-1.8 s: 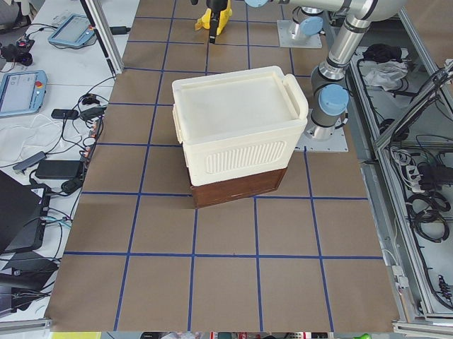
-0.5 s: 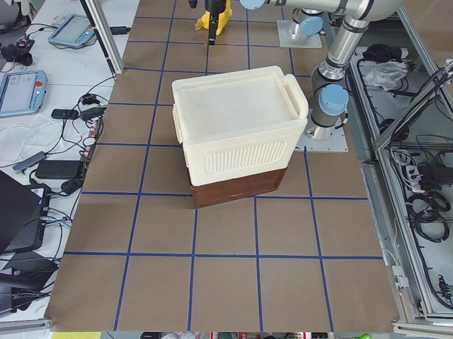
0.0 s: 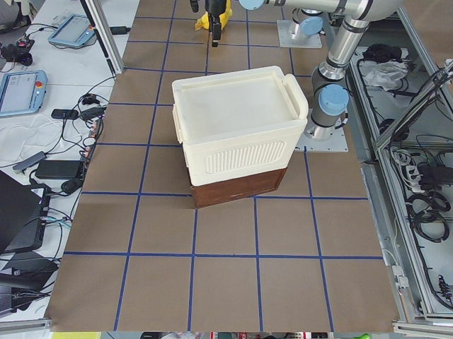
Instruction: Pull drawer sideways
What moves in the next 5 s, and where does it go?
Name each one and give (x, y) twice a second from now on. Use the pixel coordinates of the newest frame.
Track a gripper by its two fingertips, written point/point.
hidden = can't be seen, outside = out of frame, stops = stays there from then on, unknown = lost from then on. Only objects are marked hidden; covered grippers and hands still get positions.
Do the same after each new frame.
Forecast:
black robot gripper: (214, 47)/(218, 40) (216, 62)/(221, 55) (218, 77)/(224, 71) (217, 92)/(223, 87) (215, 103)/(221, 98) (214, 112)/(218, 106) (214, 119)/(216, 112) (214, 122)/(215, 115) stops

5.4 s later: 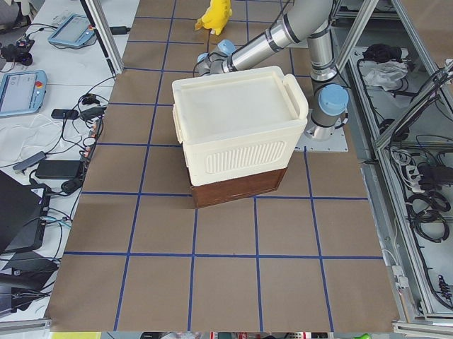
black robot gripper: (214, 121)/(214, 118) (214, 121)/(214, 118) (214, 121)/(214, 118) (214, 121)/(214, 118) (214, 120)/(214, 117) (213, 119)/(213, 116) (213, 118)/(213, 115) (212, 115)/(212, 113) (211, 112)/(211, 109) (209, 109)/(209, 106) (208, 106)/(208, 104)

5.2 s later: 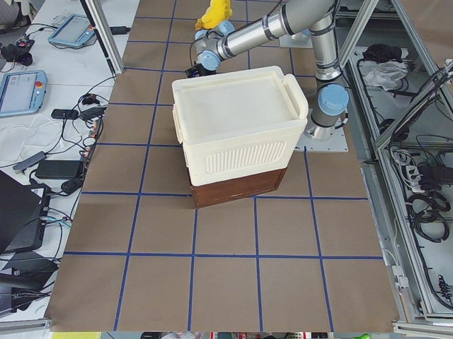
black robot gripper: (208, 105)/(208, 102) (207, 103)/(207, 100) (207, 104)/(207, 99) (207, 103)/(207, 98) (206, 102)/(206, 96) (207, 93)/(207, 86) (208, 66)/(208, 59) (211, 53)/(211, 45) (213, 45)/(213, 38) (212, 45)/(213, 39) (211, 48)/(211, 41)

